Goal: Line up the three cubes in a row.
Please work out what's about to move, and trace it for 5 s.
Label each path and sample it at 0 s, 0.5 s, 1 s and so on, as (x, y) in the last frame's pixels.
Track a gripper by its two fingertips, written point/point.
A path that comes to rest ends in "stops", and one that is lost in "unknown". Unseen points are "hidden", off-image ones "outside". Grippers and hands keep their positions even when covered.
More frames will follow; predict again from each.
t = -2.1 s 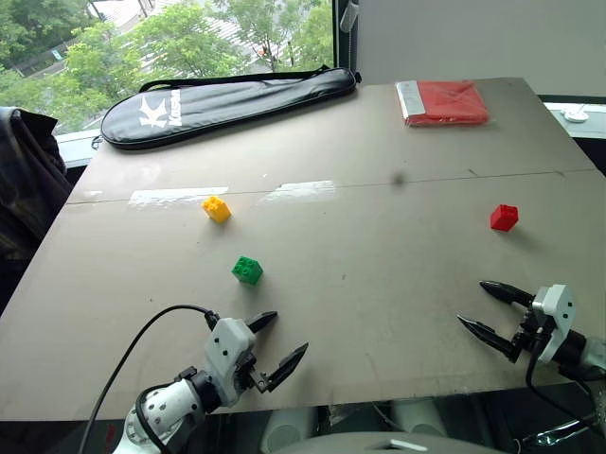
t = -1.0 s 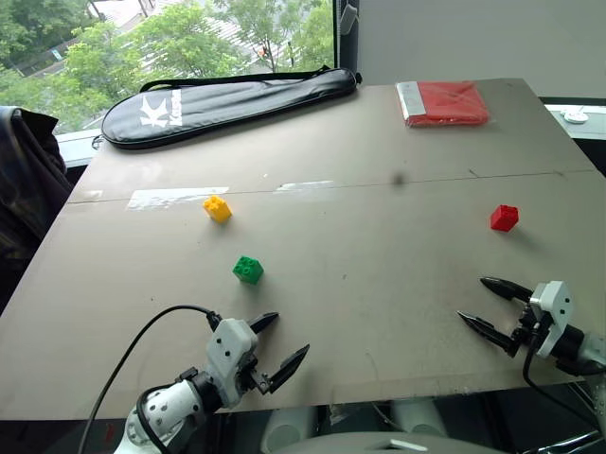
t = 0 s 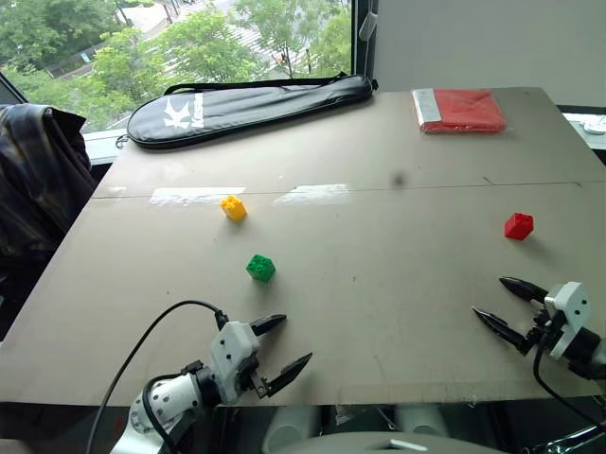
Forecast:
red cube block: (518, 226) (522, 225) (523, 225) (501, 228) (471, 241) (441, 255) (430, 260) stops
green cube block: (260, 269) (259, 268) hidden hidden hidden (254, 265) hidden hidden (262, 261) (279, 261) (355, 259)
left gripper: (287, 316)/(312, 353) (311, 288)/(329, 335) (326, 254)/(342, 306) (325, 259)/(341, 309) (316, 263)/(331, 314) (307, 267)/(322, 319) (293, 267)/(312, 313) (265, 261)/(293, 293) (244, 258)/(278, 275) (272, 258)/(293, 266) (352, 252)/(365, 271)
right gripper: (500, 279)/(472, 307) (537, 232)/(500, 247) (530, 220)/(500, 222) (503, 223)/(485, 228) (466, 231)/(460, 251) (429, 240)/(435, 274) (419, 240)/(429, 282) (428, 232)/(438, 280) (438, 226)/(448, 279) (454, 232)/(460, 285) (480, 248)/(475, 298)

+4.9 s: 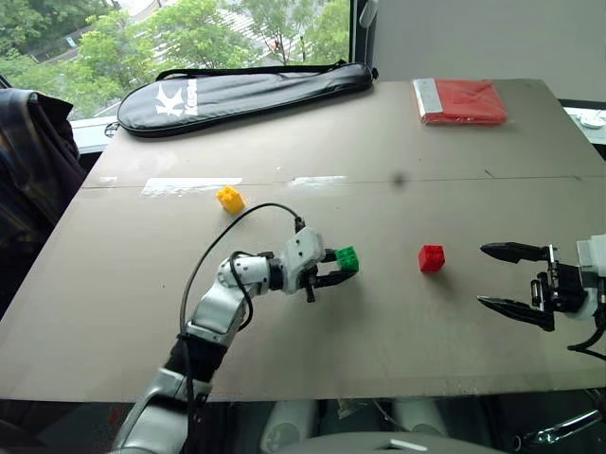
green cube block: (347, 260) (389, 255) (391, 257) (392, 257) (392, 258) (392, 258) (391, 258) (389, 257) (388, 256) (386, 255) (383, 256)
yellow cube block: (230, 200) (230, 200) (231, 199) (230, 199) (230, 199) (231, 199) (270, 219) (334, 253) (352, 258) (351, 258) (347, 260)
left gripper: (344, 253)/(357, 271) (386, 247)/(397, 268) (365, 243)/(377, 268) (337, 236)/(350, 267) (284, 213)/(305, 238) (233, 197)/(262, 212) (265, 215)/(285, 227) (331, 246)/(340, 266) (351, 246)/(356, 272) (356, 239)/(357, 274) (330, 246)/(335, 282)
right gripper: (480, 248)/(476, 298) (481, 248)/(472, 297) (483, 244)/(473, 293) (480, 243)/(471, 291) (474, 238)/(464, 287) (462, 226)/(451, 276) (468, 234)/(456, 283) (480, 253)/(467, 299) (482, 255)/(467, 301) stops

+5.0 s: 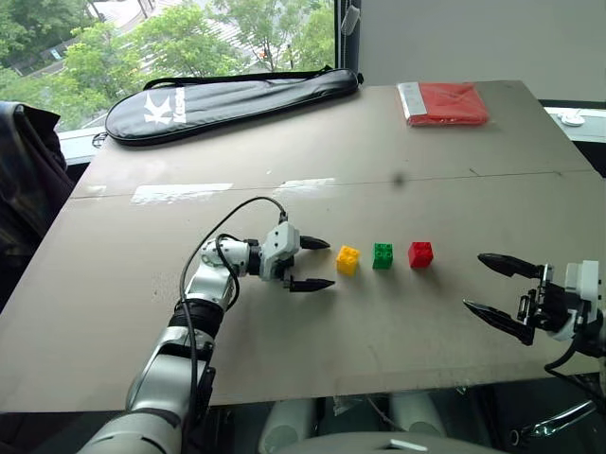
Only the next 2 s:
red cube block: (420, 254) (433, 257) stops
green cube block: (383, 256) (395, 256) stops
yellow cube block: (347, 260) (360, 258) (362, 256) stops
left gripper: (330, 246)/(335, 282) (345, 237)/(355, 272) (351, 233)/(363, 268) stops

